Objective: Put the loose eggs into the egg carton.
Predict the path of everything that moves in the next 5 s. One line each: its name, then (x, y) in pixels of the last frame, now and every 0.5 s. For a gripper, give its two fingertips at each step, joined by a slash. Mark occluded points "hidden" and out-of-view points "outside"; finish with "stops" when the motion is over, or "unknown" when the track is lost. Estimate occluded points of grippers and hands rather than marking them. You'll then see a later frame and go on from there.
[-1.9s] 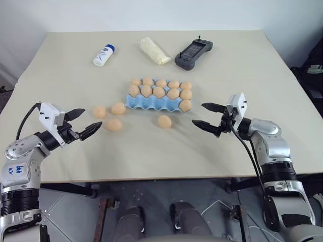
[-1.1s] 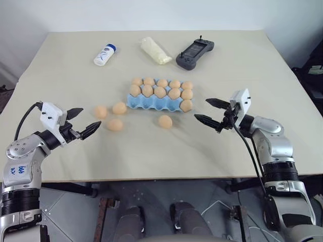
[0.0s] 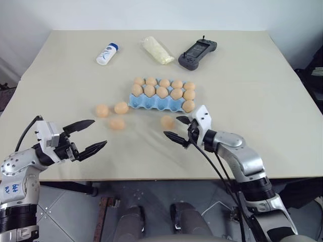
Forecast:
brown egg: (168, 122) (167, 122) (166, 116) (168, 91) (173, 99) (172, 104) (174, 104) (175, 104) (178, 104) (180, 104) (181, 104)
brown egg: (117, 124) (116, 125) (114, 125) (114, 125) (114, 125) (114, 125) (116, 125) (116, 123) (117, 120) (118, 117) (120, 116)
brown egg: (102, 111) (101, 111) (99, 112) (99, 112) (99, 112) (99, 112) (101, 111) (103, 110) (105, 109) stops
left gripper: (95, 120)/(107, 141) (93, 123)/(106, 143) (93, 119)/(107, 140) (93, 115)/(108, 136) (93, 114)/(107, 135) (89, 112)/(105, 131) (62, 123)/(86, 132) (67, 127)/(93, 131) (86, 122)/(110, 125) (104, 117)/(126, 119) (112, 113)/(131, 112)
right gripper: (176, 117)/(163, 132) (169, 115)/(156, 129) (170, 110)/(159, 117) (172, 86)/(161, 93) (173, 90)/(160, 101) (184, 79)/(169, 94) (189, 94)/(182, 112) (190, 102)/(189, 123) (191, 104)/(191, 125) (193, 106)/(193, 128) (193, 105)/(192, 128)

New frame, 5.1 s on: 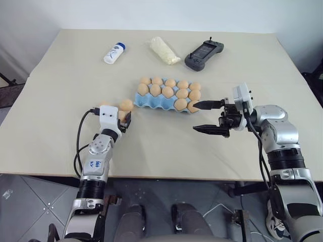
brown egg: (120, 116) (124, 123) (153, 97) (166, 96) (167, 103) stops
brown egg: (106, 108) (96, 111) (99, 113) (99, 111) (102, 108) (102, 103) (101, 103) (101, 106) (100, 105) (100, 103) (93, 107)
left gripper: (113, 112)/(131, 111) (118, 116)/(135, 115) (147, 91)/(163, 90) (159, 90)/(175, 91) (156, 86)/(183, 93) (158, 84)/(180, 96) (114, 118)/(136, 125) (83, 124)/(107, 130) (83, 108)/(105, 113) (84, 91)/(103, 96) (91, 99)/(106, 103)
right gripper: (193, 105)/(192, 128) (193, 106)/(192, 129) (193, 105)/(192, 127) (201, 99)/(197, 120) (205, 90)/(198, 110) (204, 92)/(197, 113) (199, 95)/(195, 115) (196, 95)/(192, 116) (194, 96)/(190, 116) (192, 97)/(189, 117) (191, 97)/(187, 117)

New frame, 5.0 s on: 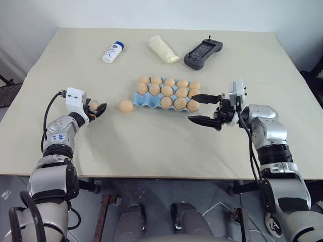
brown egg: (93, 107) (98, 92) (118, 90) (137, 96) (151, 101) stops
brown egg: (126, 106) (127, 106) (126, 106) (125, 106) (124, 106) (125, 106) (125, 106) (124, 105) (123, 105) (123, 100) (132, 78)
left gripper: (91, 99)/(106, 103) (98, 86)/(111, 90) (116, 75)/(129, 82) (131, 70)/(145, 81) (132, 65)/(149, 78) (102, 92)/(121, 102) (73, 118)/(94, 126) (92, 106)/(110, 113) (107, 103)/(122, 109) (118, 97)/(130, 103) (127, 75)/(139, 81)
right gripper: (191, 97)/(187, 117) (193, 99)/(189, 119) (198, 98)/(193, 118) (204, 96)/(197, 116) (209, 95)/(201, 116) (207, 100)/(201, 121) (204, 104)/(201, 125) (202, 105)/(199, 125) stops

